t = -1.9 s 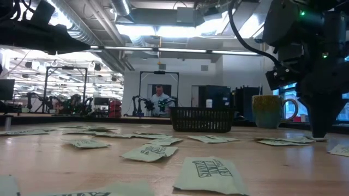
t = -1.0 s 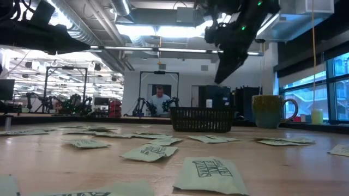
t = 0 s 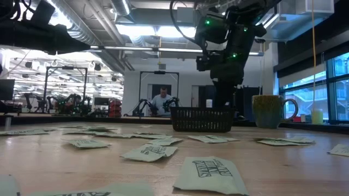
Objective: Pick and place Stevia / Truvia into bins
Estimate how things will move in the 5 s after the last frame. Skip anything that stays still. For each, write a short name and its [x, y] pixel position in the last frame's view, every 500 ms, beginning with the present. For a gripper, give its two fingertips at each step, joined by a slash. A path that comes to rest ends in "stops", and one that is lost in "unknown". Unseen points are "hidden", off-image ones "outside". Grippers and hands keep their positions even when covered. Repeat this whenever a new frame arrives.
green stevia packet: [299, 140] [299, 140] [299, 140] [300, 137] [301, 134] [269, 117] [228, 97] [204, 95] hidden hidden hidden
robot's right gripper: [215, 112]/[216, 111] [219, 96]/[219, 97] [277, 105]/[271, 106] [307, 141]/[301, 140] [310, 146]/[309, 146] [263, 105]/[262, 105] [200, 73]/[200, 73] [207, 101]/[207, 101] [207, 111]/[207, 111] [210, 109]/[210, 107] [231, 66]/[229, 69]

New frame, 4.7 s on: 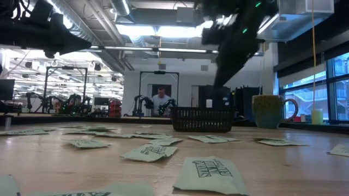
green stevia packet: [271, 139] [271, 139] [271, 139] [271, 139] [271, 139] [271, 139] [271, 139] [271, 139] [269, 136] [264, 129] [251, 120]
robot's left gripper: [91, 46]/[92, 46] [95, 36]/[94, 35] [131, 54]/[131, 54] [189, 71]/[190, 71] [199, 80]/[199, 79] stops
robot's right gripper: [216, 89]/[215, 89] [242, 62]/[239, 65] [237, 57]/[234, 60] [237, 57]/[234, 60] [240, 60]/[236, 62] [263, 72]/[255, 75] [271, 124]/[264, 123] [270, 134]/[265, 133] [273, 148]/[268, 147] [270, 148]/[270, 148] [243, 100]/[243, 100]

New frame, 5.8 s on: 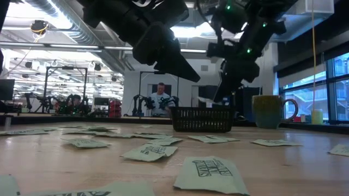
green stevia packet: [223, 138] [223, 138] [223, 138] [223, 138] [223, 138] [223, 138] [228, 139] [221, 115] [212, 98] [201, 104] hidden
green stevia packet: [207, 139] [207, 139] [207, 139] [207, 139] [207, 139] [207, 139] [214, 139] [200, 139] [192, 139] stops
robot's left gripper: [198, 79]/[198, 80] [198, 79]/[198, 80] [198, 79]/[199, 79] [209, 77]/[209, 77] [220, 112]/[221, 113] [216, 131]/[218, 132] [216, 146]/[217, 148] [213, 140]/[214, 140] [209, 87]/[210, 87] [199, 105]/[199, 105] [197, 107]/[198, 108]
robot's right gripper: [215, 102]/[215, 102] [212, 106]/[212, 105] [219, 88]/[218, 88] [248, 65]/[245, 69] [249, 64]/[246, 68] [249, 64]/[246, 68] [249, 64]/[246, 68] [249, 64]/[246, 68] [250, 66]/[247, 69] [251, 66]/[248, 69] [266, 53]/[258, 59]

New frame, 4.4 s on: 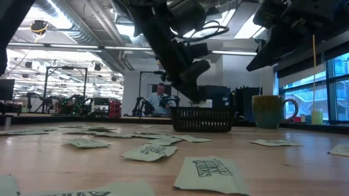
green stevia packet: [276, 143] [276, 143] [276, 143] [276, 143] [268, 140] [265, 120] [252, 96] [226, 83] [210, 97] [207, 106] hidden
robot's left gripper: [199, 103]/[199, 103] [198, 107]/[198, 107] [198, 106]/[200, 107] [198, 106]/[200, 107] [198, 106]/[200, 107] [198, 106]/[200, 107] [198, 102]/[200, 103] [195, 92]/[197, 93] [194, 91]/[195, 91] [194, 92]/[195, 92] [176, 100]/[177, 102]
robot's right gripper: [251, 66]/[248, 69] [260, 60]/[254, 65] [272, 69]/[262, 74] [284, 142]/[272, 140] [282, 150]/[279, 149] [281, 141]/[281, 141] [262, 97]/[262, 97] [229, 73]/[229, 73] [217, 104]/[217, 104] [216, 106]/[216, 106] [219, 104]/[219, 104]

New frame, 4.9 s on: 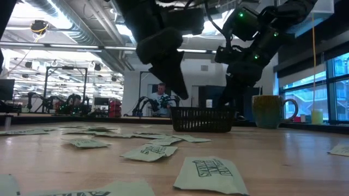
green stevia packet: [151, 134] [151, 134] [151, 134] [151, 134] [151, 134] [149, 134] [153, 130] [174, 110] [196, 89] [195, 103] [195, 103]
robot's left gripper: [184, 97]/[184, 98] [158, 123]/[158, 125] [151, 137]/[152, 138] [149, 140]/[149, 140] [153, 135]/[153, 135] [152, 134]/[151, 136] [152, 135]/[152, 135] [175, 114]/[175, 114] [198, 90]/[198, 90] [196, 104]/[196, 104] [196, 103]/[196, 103]
robot's right gripper: [218, 106]/[218, 106] [231, 76]/[230, 78] [234, 63]/[233, 66] [234, 63]/[233, 66] [234, 63]/[233, 66] [234, 64]/[233, 67] [234, 64]/[233, 67] [265, 59]/[261, 63] [269, 54]/[264, 59] stops

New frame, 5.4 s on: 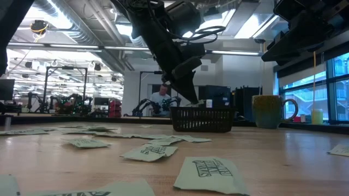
green stevia packet: [192, 139] [192, 139] [192, 139] [192, 139] [195, 139] [199, 133] [200, 107] [194, 101] [193, 104] hidden hidden
robot's left gripper: [196, 103]/[196, 103] [195, 103]/[197, 103] [204, 94]/[202, 94] [197, 114]/[193, 116] [194, 130]/[192, 131] [191, 146]/[190, 147] [198, 105]/[198, 105] [193, 101]/[193, 101] [194, 103]/[194, 103] [194, 110]/[194, 110] [194, 103]/[195, 103]
robot's right gripper: [269, 54]/[263, 58] [269, 54]/[263, 58] [270, 55]/[263, 59] [269, 54]/[263, 59] [268, 58]/[262, 62] [268, 62]/[262, 66] stops

